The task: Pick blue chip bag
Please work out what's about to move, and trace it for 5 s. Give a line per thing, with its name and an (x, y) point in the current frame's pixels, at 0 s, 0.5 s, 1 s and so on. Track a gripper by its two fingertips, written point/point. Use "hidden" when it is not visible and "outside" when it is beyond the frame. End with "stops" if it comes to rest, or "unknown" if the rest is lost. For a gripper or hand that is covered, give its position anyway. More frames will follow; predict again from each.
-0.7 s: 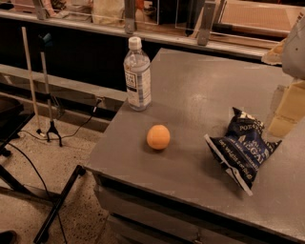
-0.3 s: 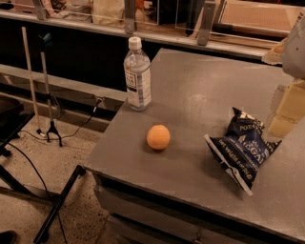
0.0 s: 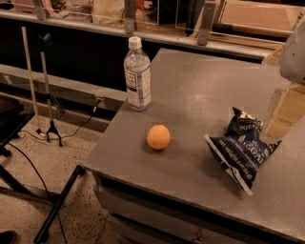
robot gripper: (262, 65)/(264, 140) (260, 74)/(262, 147) (257, 84)/(263, 152) (256, 85)/(265, 153) (254, 88)/(278, 161) (250, 88)/(279, 161) (247, 89)/(278, 165) (243, 92)/(276, 171) (240, 95)/(274, 177) (232, 96)/(273, 176) (222, 101)/(268, 177)

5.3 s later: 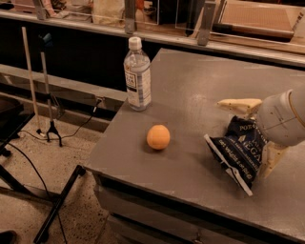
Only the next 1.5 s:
blue chip bag: (244, 147) (237, 142) (230, 135) (230, 134)
robot gripper: (215, 104)/(262, 180) (217, 115)/(250, 168) (221, 128)/(241, 152) (220, 129)/(240, 151)

